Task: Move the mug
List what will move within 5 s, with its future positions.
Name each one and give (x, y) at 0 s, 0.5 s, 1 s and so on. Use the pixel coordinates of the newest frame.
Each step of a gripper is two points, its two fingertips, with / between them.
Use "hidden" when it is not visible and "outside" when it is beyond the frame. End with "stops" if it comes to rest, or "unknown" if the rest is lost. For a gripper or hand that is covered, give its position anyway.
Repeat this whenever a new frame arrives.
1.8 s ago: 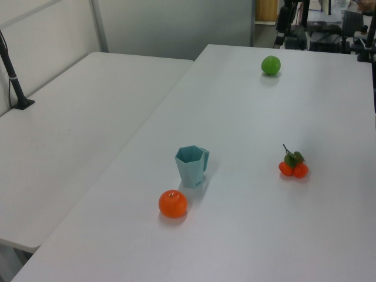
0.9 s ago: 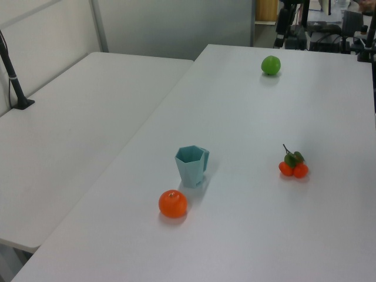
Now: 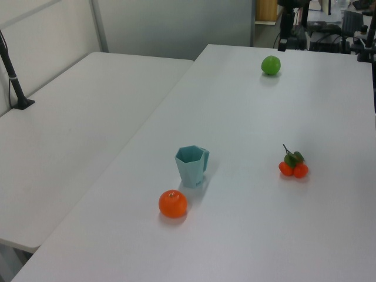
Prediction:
gripper: (283, 42)/(281, 51) (274, 48)/(287, 58) (262, 74)/(275, 82) (240, 97)/(251, 105) (222, 120)/(229, 128) (210, 137)/(217, 146) (203, 149)/(210, 158) (202, 154)/(207, 161) (203, 156)/(206, 160) stops

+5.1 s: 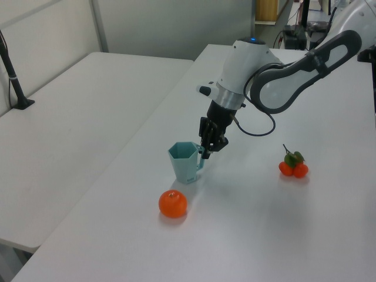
light blue hexagonal mug: (185, 162) (183, 150) (193, 126) (226, 92) (256, 75) (278, 85) (287, 103) (282, 108) (284, 110) stops
gripper: (201, 153)/(204, 158) (199, 142)/(202, 147) (209, 118)/(212, 122) (241, 79)/(243, 82) (274, 65)/(276, 67) (294, 77)/(296, 80) (304, 97)/(306, 100) (299, 104)/(299, 107) (301, 108)/(301, 112) (306, 109)/(307, 117) (310, 77)/(309, 86)

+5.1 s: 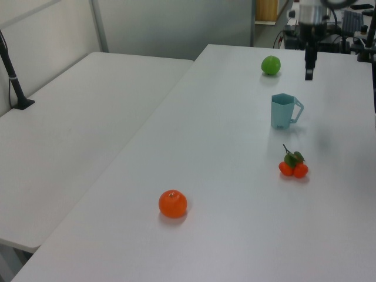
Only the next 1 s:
gripper: (309, 71)/(308, 79) (307, 42)/(297, 50) (283, 34)/(273, 41)

